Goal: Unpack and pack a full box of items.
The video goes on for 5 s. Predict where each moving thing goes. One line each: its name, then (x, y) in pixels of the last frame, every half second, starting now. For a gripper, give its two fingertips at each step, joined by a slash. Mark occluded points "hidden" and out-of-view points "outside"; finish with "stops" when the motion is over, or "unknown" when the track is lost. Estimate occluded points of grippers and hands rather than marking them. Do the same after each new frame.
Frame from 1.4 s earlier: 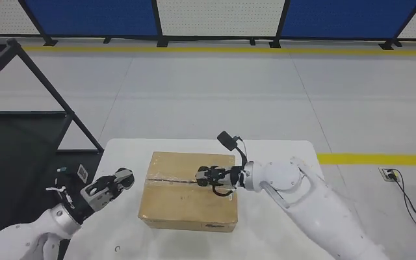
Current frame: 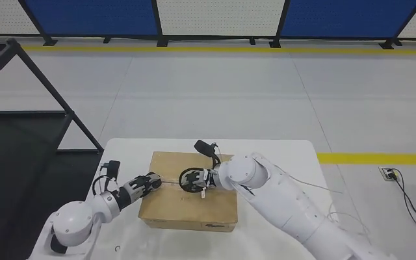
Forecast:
robot's left gripper: (159, 175)/(160, 175) (160, 176)/(160, 176) (161, 176)/(161, 175) (163, 176)/(163, 176) (164, 175)/(164, 175) (165, 173)/(165, 173) (145, 157)/(145, 156) (101, 162)/(101, 162) (87, 171)/(73, 153) (75, 175)/(49, 152) (75, 175)/(49, 152)
robot's right gripper: (183, 182)/(183, 182) (191, 182)/(191, 182) (207, 181)/(207, 181) (232, 181)/(232, 181) (238, 185)/(239, 185) (235, 182)/(235, 182) (223, 164)/(223, 165) (176, 176)/(176, 177) (168, 177)/(169, 177) (152, 178)/(153, 178) (150, 181)/(150, 181)

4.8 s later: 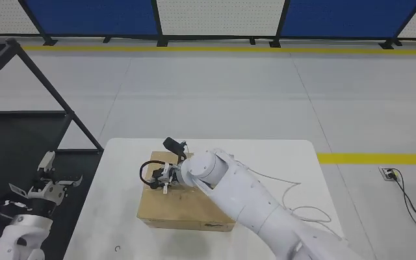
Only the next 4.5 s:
robot's right gripper: (150, 180)/(151, 180) (153, 180)/(153, 180) (158, 179)/(158, 180) (168, 179)/(168, 179) (181, 182)/(181, 183) (199, 185)/(200, 185) (217, 185)/(217, 185) (238, 184)/(239, 184) (238, 184)/(238, 184) (267, 169)/(267, 170)

